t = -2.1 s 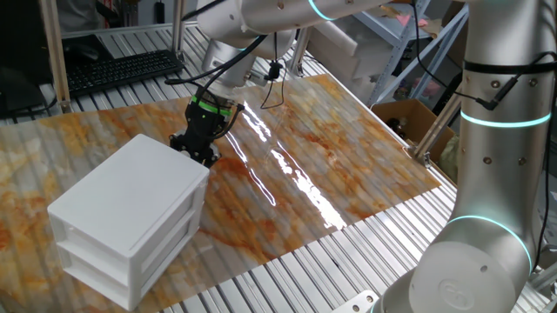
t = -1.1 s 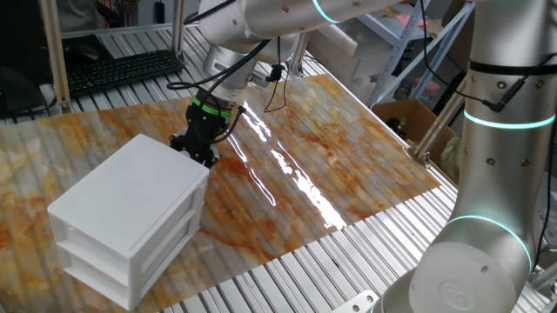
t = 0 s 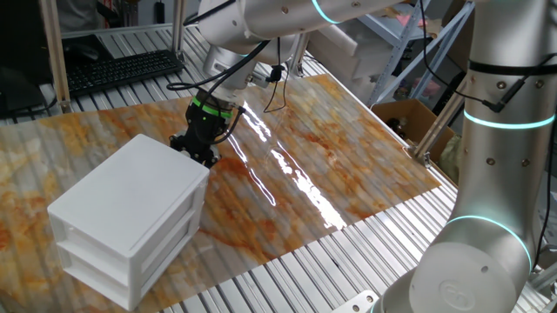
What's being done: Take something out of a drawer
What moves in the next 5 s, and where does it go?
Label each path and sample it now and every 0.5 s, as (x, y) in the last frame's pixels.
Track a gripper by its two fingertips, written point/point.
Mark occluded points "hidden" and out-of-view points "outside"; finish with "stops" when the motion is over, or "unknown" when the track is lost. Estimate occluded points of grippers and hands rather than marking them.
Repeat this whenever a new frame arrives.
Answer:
translucent drawer with black knob: (133, 233) (133, 233) (133, 233) (135, 231) (138, 226) (142, 222) (143, 220) (147, 216) (150, 212) (153, 207) (155, 204)
gripper: (176, 183)/(184, 188) (176, 183)/(184, 187) (176, 183)/(184, 187) (177, 181)/(185, 185) (179, 179)/(187, 183) (181, 176)/(188, 180) (182, 173)/(189, 177) (184, 169)/(192, 173) (185, 165)/(193, 169) (187, 160)/(195, 163) (189, 156)/(196, 160)

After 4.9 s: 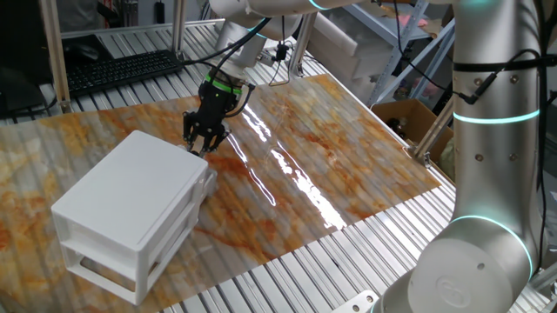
translucent drawer with black knob: (154, 204) (157, 201) (158, 198) (158, 198) (158, 197) stops
gripper: (189, 156)/(196, 160) (191, 153)/(199, 157) (192, 153)/(199, 156) (191, 151)/(199, 155) (192, 150)/(200, 153) (193, 148)/(200, 151) (192, 147)/(200, 150) (192, 147)/(199, 150) (188, 144)/(204, 151) (186, 139)/(207, 149) (184, 137)/(204, 147)

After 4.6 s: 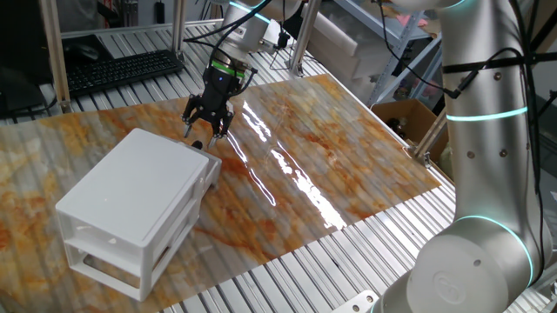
gripper: (186, 139)/(207, 149) (184, 137)/(204, 147) (178, 141)/(199, 151) (174, 149)/(195, 159) (173, 157)/(195, 168) (171, 161)/(194, 174) (165, 157)/(198, 176) (163, 159)/(196, 179) (162, 160)/(195, 182) stops

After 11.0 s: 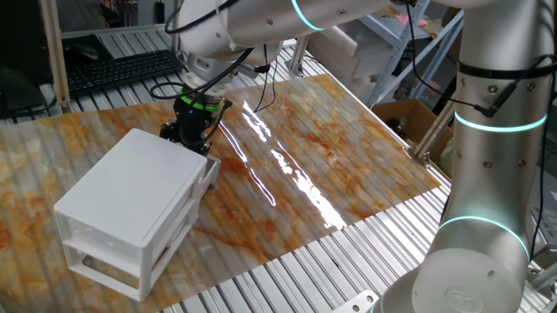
gripper: (164, 167)/(183, 178) (156, 159)/(182, 173) (154, 156)/(188, 176) (155, 160)/(188, 180) (154, 162)/(187, 182) (154, 166)/(184, 184) (158, 170)/(179, 182) (159, 167)/(180, 177) (162, 161)/(184, 172) (164, 158)/(186, 168) (166, 151)/(189, 161)

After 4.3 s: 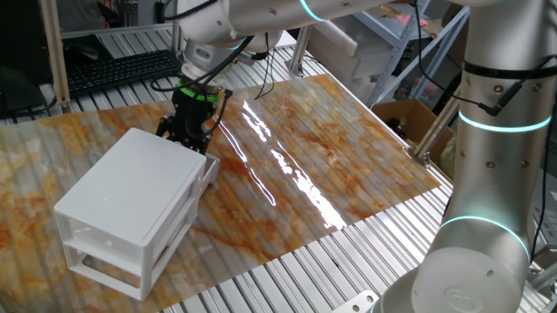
wooden block: hidden (178, 151) (180, 146) (181, 142) (183, 137) (187, 133) (192, 132) (207, 134) (217, 136) stops
gripper: (164, 160)/(186, 170) (166, 155)/(188, 165) (168, 149)/(190, 159) (169, 146)/(192, 156) (171, 142)/(194, 151) (175, 137)/(199, 145) (180, 137)/(205, 140) (193, 138)/(217, 136) (208, 139)/(230, 136) stops

